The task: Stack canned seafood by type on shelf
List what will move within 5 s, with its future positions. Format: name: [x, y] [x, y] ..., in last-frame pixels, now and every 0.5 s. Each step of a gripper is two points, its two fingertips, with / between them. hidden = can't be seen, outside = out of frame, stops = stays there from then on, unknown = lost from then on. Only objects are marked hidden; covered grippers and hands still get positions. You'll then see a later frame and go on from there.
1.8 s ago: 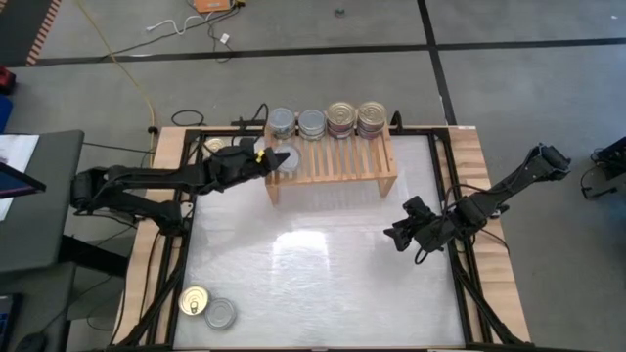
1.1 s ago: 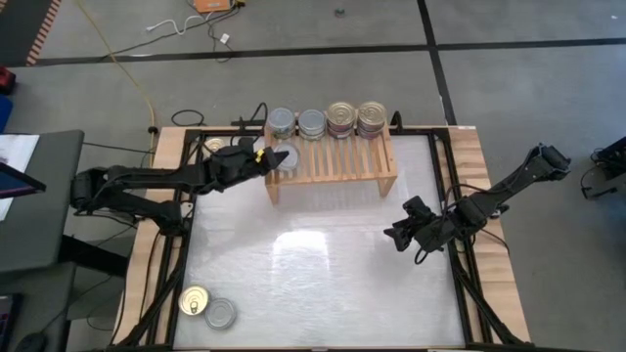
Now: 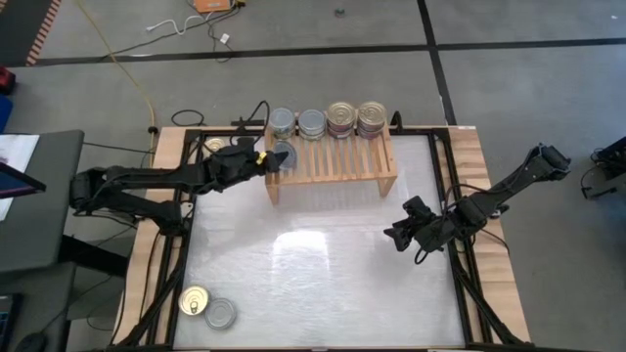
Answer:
robot's left gripper: [282, 153]/[289, 153] [280, 152]/[288, 154] [270, 152]/[278, 154] [271, 153]/[279, 155] [269, 148]/[277, 151] [254, 154]/[262, 156] [246, 177]/[253, 180] [242, 215]/[250, 220] [229, 266]/[237, 273] [208, 319]/[218, 326] [207, 336]/[218, 342]

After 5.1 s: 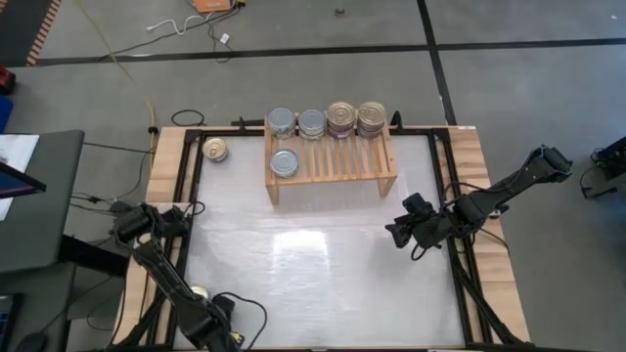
robot's left gripper: [203, 335]/[214, 342] [220, 292]/[229, 299] [272, 260]/[279, 270] [268, 237]/[276, 240] [267, 235]/[275, 237] [269, 229]/[276, 231] [269, 229]/[276, 231] [269, 229]/[276, 231] [272, 235]/[279, 236] [274, 239]/[281, 241] [284, 246]/[291, 247]
robot's right gripper: [385, 227]/[394, 221] [385, 228]/[394, 221] [385, 228]/[394, 221] [377, 230]/[385, 224] [353, 242]/[360, 237] [317, 238]/[326, 235] [310, 234]/[318, 232] [305, 241]/[312, 240] stops

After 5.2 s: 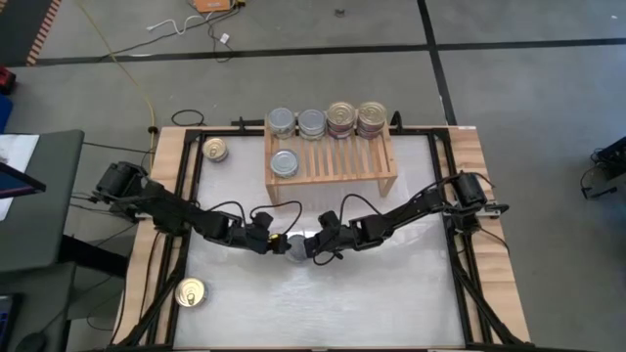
silver can: [297, 248] [297, 248] [299, 250] [300, 251] [301, 252] [301, 255] [305, 257] [314, 263] stops
robot's left gripper: [284, 246]/[291, 247] [284, 250]/[291, 250] [288, 249]/[295, 249] [290, 245]/[296, 243] [287, 249]/[294, 246] [278, 264]/[285, 259] [295, 266]/[299, 261] [294, 261]/[298, 255] [297, 256]/[301, 252] [299, 259]/[304, 255] [302, 261]/[308, 260]
robot's right gripper: [310, 244]/[310, 244] [310, 244]/[311, 244] [311, 244]/[312, 244] [311, 242]/[311, 242] [311, 244]/[312, 244] [312, 246]/[312, 245] [312, 249]/[313, 248] [321, 250]/[321, 250] [321, 255]/[323, 253] [330, 264]/[339, 257] [327, 259]/[336, 255]

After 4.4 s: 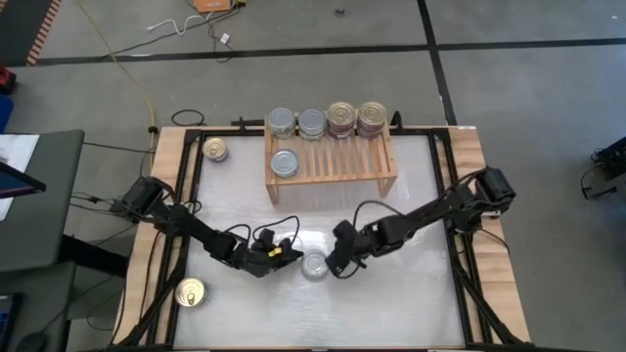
silver can: [314, 265] [314, 265] [314, 265] [314, 265] [314, 265] [313, 266] [311, 267] [311, 258] [312, 248] stops
robot's left gripper: [298, 258]/[303, 254] [302, 261]/[308, 259] [297, 251]/[304, 251] [287, 259]/[292, 256] [290, 259]/[295, 257] [288, 259]/[293, 256] [288, 259]/[293, 257] [288, 259]/[293, 256] [290, 252]/[295, 250] [286, 250]/[292, 252] [286, 243]/[292, 245]
robot's right gripper: [330, 260]/[338, 254] [327, 259]/[337, 256] [325, 255]/[331, 250] [327, 261]/[328, 253] [317, 257]/[315, 248] [312, 260]/[311, 253] [311, 251]/[311, 251] [320, 242]/[320, 242] [326, 240]/[327, 240] [326, 253]/[326, 253] [347, 246]/[351, 245]

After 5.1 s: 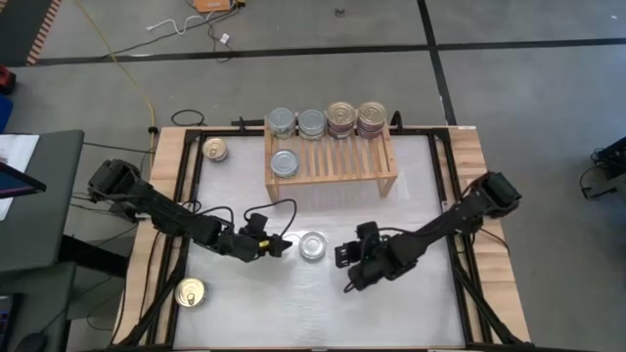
robot's right gripper: [344, 244]/[351, 243] [326, 247]/[338, 242] [321, 242]/[329, 238] [321, 242]/[327, 240] [322, 246]/[328, 244] stops

